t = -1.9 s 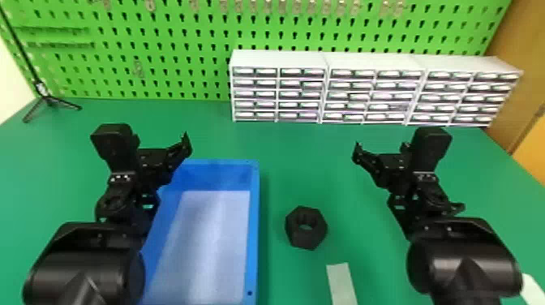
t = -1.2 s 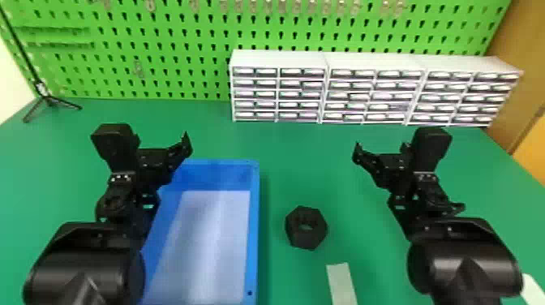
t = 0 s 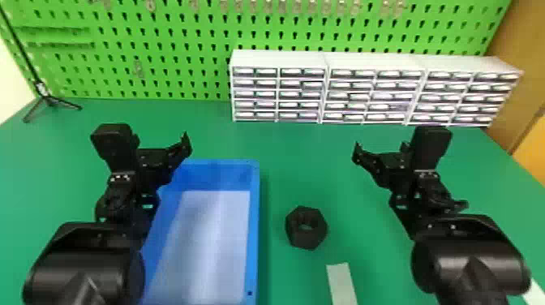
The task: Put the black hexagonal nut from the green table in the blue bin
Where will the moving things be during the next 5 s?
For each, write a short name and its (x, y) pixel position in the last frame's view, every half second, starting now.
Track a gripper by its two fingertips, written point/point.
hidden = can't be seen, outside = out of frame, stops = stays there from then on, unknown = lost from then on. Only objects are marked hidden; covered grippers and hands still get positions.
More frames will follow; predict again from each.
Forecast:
robot's right gripper: (358, 140)/(400, 140) (361, 147)/(405, 145) (346, 176)/(388, 169) (335, 204)/(375, 190) (328, 221)/(364, 203) (322, 234)/(357, 214) (320, 243)/(354, 222) (324, 240)/(358, 219) (312, 233)/(345, 211) (303, 231)/(333, 207) (306, 220)/(334, 197)

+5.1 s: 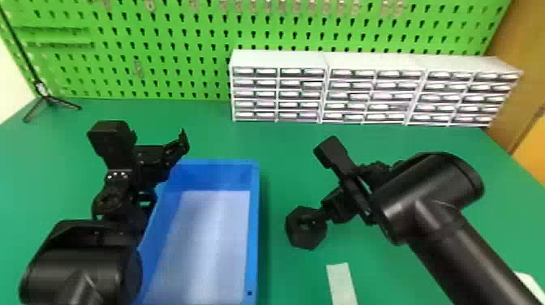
black hexagonal nut: (306, 227) (306, 227) (306, 227) (307, 228) (308, 222) (309, 216) (309, 200) (308, 170) (308, 140) (267, 137) (226, 155)
robot's left gripper: (140, 131)/(184, 130) (139, 130)/(183, 129) (139, 129)/(183, 128) (138, 129)/(183, 128) (137, 130)/(181, 129) (136, 130)/(181, 129) (137, 129)/(181, 129) (137, 129)/(181, 129) (137, 129)/(181, 128) (135, 127)/(180, 126) (125, 124)/(170, 123)
robot's right gripper: (304, 218)/(331, 194) (301, 215)/(327, 191) (304, 215)/(329, 192) (304, 220)/(327, 197) (309, 217)/(318, 208) (310, 217)/(317, 209) (315, 193)/(321, 187) (326, 160)/(332, 155) (318, 128)/(324, 123) (270, 126)/(277, 120) (227, 143)/(234, 137)

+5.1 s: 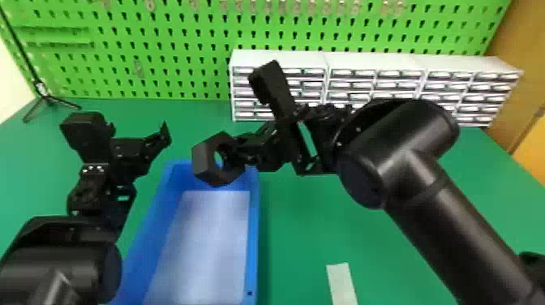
black hexagonal nut: (218, 159) (202, 189) (197, 209) (200, 210) (208, 205) stops
robot's left gripper: (120, 123)/(166, 122) (87, 122)/(137, 120) (84, 123)/(134, 121) (87, 122)/(137, 120) (87, 121)/(137, 120) (88, 121)/(138, 120) (92, 122)/(142, 121) (102, 123)/(151, 122) (105, 122)/(153, 122) (109, 122)/(157, 121) (116, 122)/(164, 121)
robot's right gripper: (222, 149)/(229, 142) (204, 179)/(211, 172) (197, 200)/(204, 192) (197, 204)/(213, 187) (198, 210)/(227, 179) (201, 207)/(230, 177) (213, 184)/(243, 159) (251, 144)/(283, 127) (293, 120)/(326, 108) (334, 117)/(372, 109) (346, 128)/(388, 122)

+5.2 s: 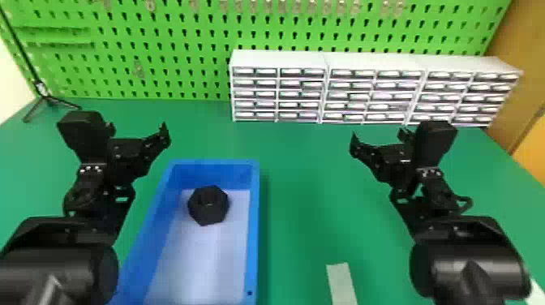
robot's left gripper: (119, 123)/(166, 123) (122, 126)/(169, 126) (124, 127)/(171, 128) (128, 127)/(174, 128) (129, 127)/(175, 128) (129, 129)/(175, 130) (127, 130)/(173, 131) stops
robot's right gripper: (354, 130)/(397, 126) (358, 139)/(403, 138) stops

